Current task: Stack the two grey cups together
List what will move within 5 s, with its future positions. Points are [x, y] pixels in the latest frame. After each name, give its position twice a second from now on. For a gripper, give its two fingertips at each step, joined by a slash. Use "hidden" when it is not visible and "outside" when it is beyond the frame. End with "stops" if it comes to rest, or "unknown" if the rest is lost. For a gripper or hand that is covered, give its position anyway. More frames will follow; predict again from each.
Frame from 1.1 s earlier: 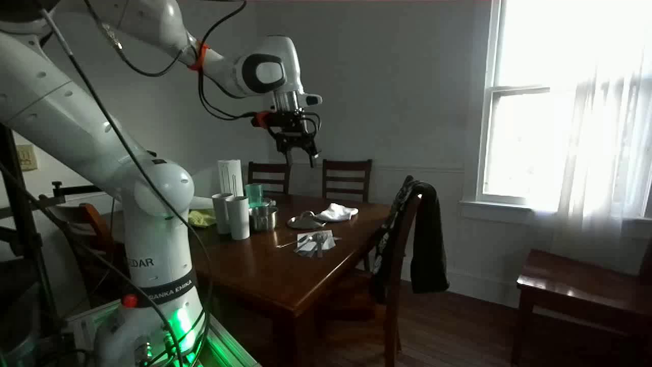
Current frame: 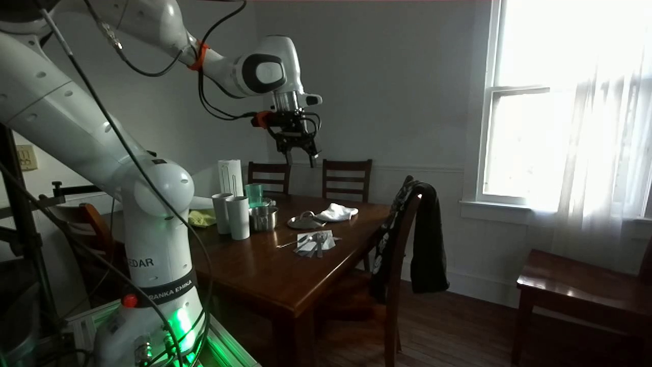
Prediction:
grey cup: [238, 218] [238, 218] [238, 218] [238, 218] [238, 218] [238, 218] [238, 218] [237, 216] [235, 215] [231, 198] [225, 176]
gripper: [314, 167]/[293, 165] [296, 170]/[274, 169] [257, 179]/[237, 177] [254, 178]/[238, 174] [255, 179]/[239, 174] [255, 191]/[240, 185] [255, 200]/[242, 193] [252, 207]/[245, 203] [243, 205]/[242, 205] [240, 188]/[239, 187] [227, 161]/[227, 161]

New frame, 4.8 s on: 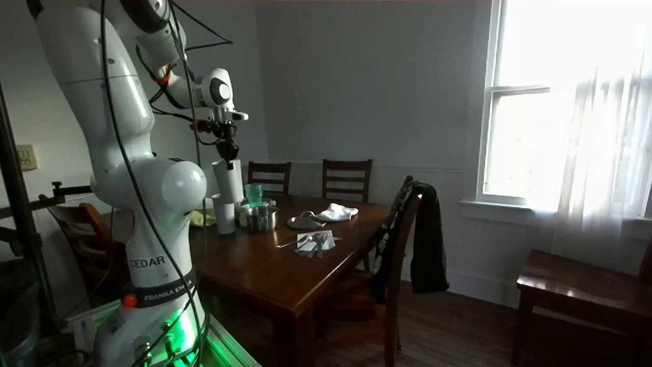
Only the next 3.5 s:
grey cup: [228, 181] [221, 168] [224, 174] [227, 180] [229, 188] [232, 203] [232, 209] [231, 209]
gripper: [232, 169]/[231, 169] [224, 155]/[223, 155] [230, 161]/[229, 161] [231, 170]/[231, 170] [232, 176]/[232, 176] [239, 191]/[238, 191] [240, 198]/[236, 196] [234, 190]/[224, 187]

